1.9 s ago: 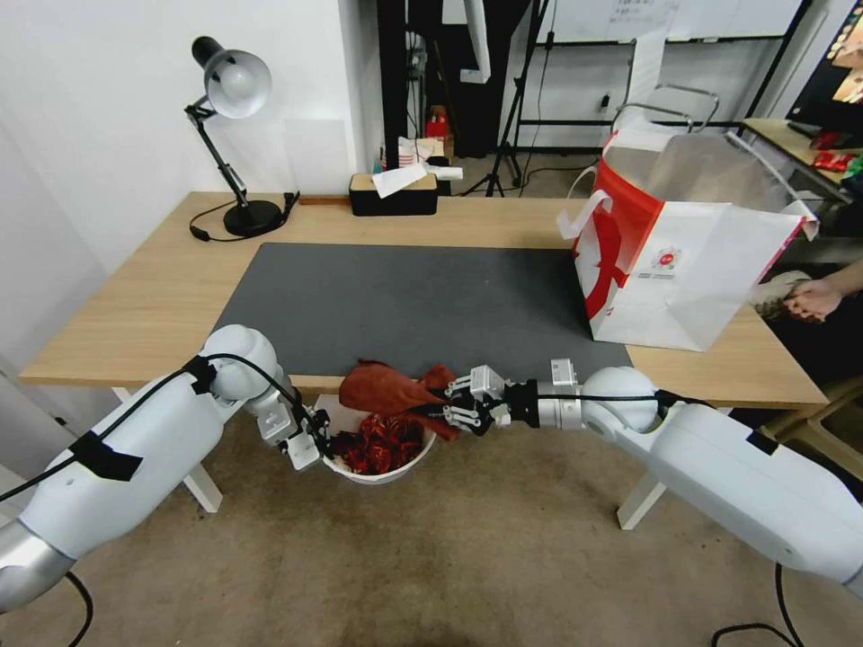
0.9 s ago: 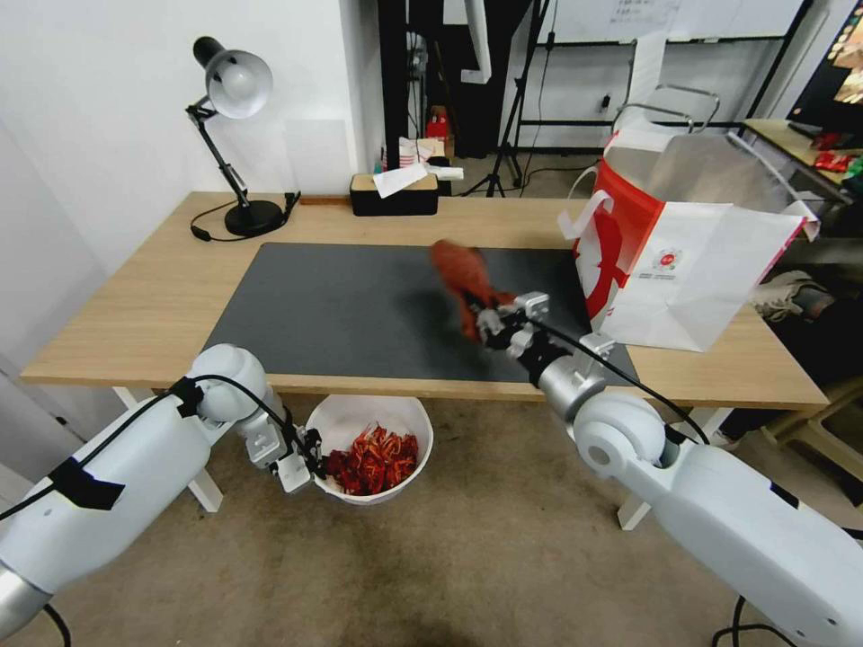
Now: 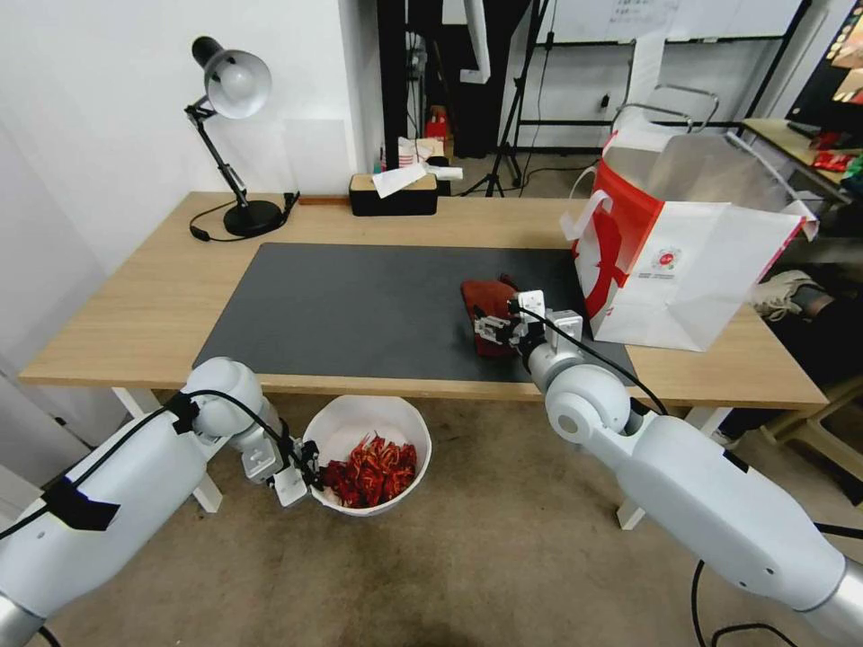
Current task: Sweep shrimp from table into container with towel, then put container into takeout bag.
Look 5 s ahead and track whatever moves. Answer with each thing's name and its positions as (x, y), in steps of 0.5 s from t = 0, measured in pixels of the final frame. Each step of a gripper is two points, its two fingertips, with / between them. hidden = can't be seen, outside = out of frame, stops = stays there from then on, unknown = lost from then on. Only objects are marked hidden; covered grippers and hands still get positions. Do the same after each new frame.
white shrimp container: (367, 454) (361, 456) (362, 466) (362, 477) (363, 489) (373, 486) (359, 386) (357, 302) (394, 270) (468, 216) (554, 151)
robot's left gripper: (318, 487)/(318, 488) (315, 490)/(315, 490) (313, 497)/(313, 497) (311, 501)/(311, 501) (309, 524)/(308, 524) (308, 522)/(308, 523) (314, 443)/(314, 443) (309, 365)/(309, 365) (360, 324)/(360, 324) (418, 274)/(418, 274) (509, 218)/(509, 219)
robot's right gripper: (521, 302)/(477, 307) (541, 277)/(486, 280) (630, 324)/(564, 325) (628, 432)/(563, 431) (618, 451)/(556, 450) (608, 455)/(548, 456) (602, 456)/(542, 458) (571, 449)/(512, 458) (568, 449)/(509, 458) (575, 452)/(516, 461) (573, 460)/(514, 470)

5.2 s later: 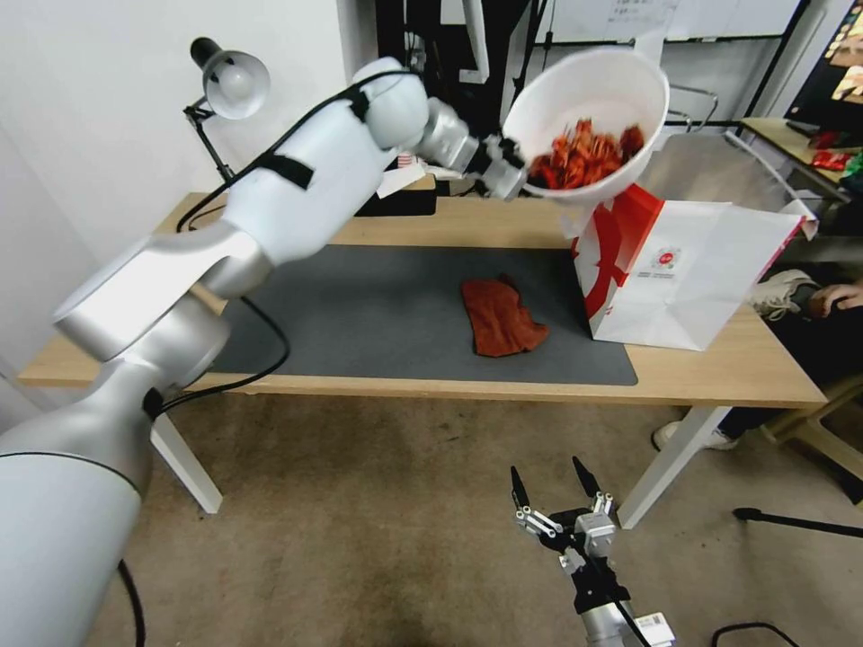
white shrimp container: (585, 127) (616, 106) (655, 99) (685, 114) (668, 157) (655, 213) (665, 228) stops
robot's left gripper: (540, 191)/(540, 191) (567, 173)/(567, 173) (608, 158)/(608, 158) (622, 193)/(622, 193) (616, 207)/(614, 210) (640, 173)/(614, 206) (631, 140)/(635, 204) (583, 119)/(647, 126) (537, 156)/(597, 148) (480, 219)/(534, 228) (415, 279)/(468, 301)
robot's right gripper: (574, 460)/(515, 470) (578, 461)/(519, 471) (583, 467)/(523, 477) (583, 470)/(524, 479) (585, 474)/(526, 482) (582, 474)/(523, 483) (578, 474)/(520, 483) (577, 478)/(519, 488) (571, 470)/(514, 480) (575, 459)/(519, 467) (575, 457)/(519, 465)

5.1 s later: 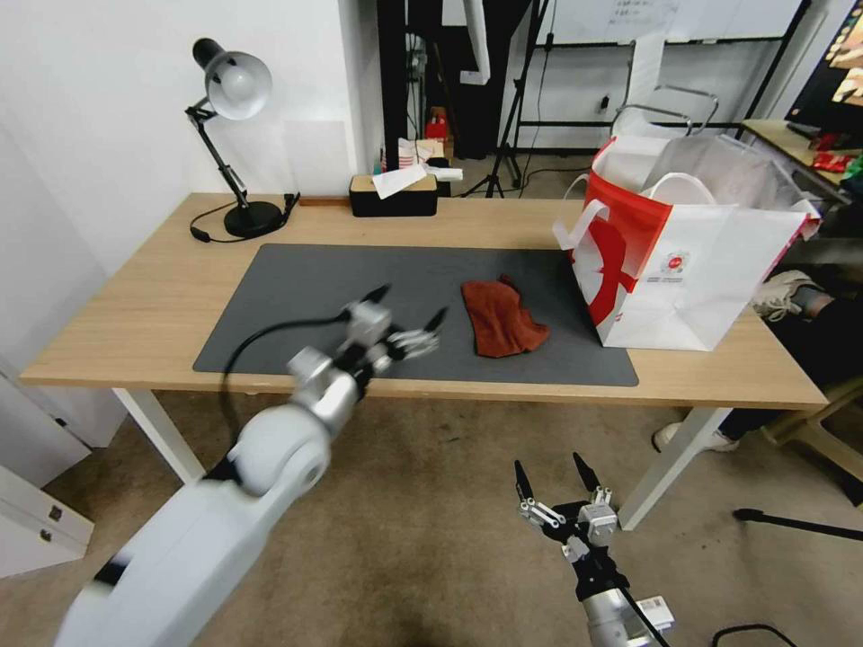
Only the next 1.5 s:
robot's left gripper: (390, 289)/(444, 311) (266, 399)/(330, 412) (255, 411)/(321, 421) (265, 422)/(328, 429)
robot's right gripper: (575, 456)/(519, 464) (585, 448)/(524, 455) (605, 433)/(542, 437) (604, 432)/(541, 435)

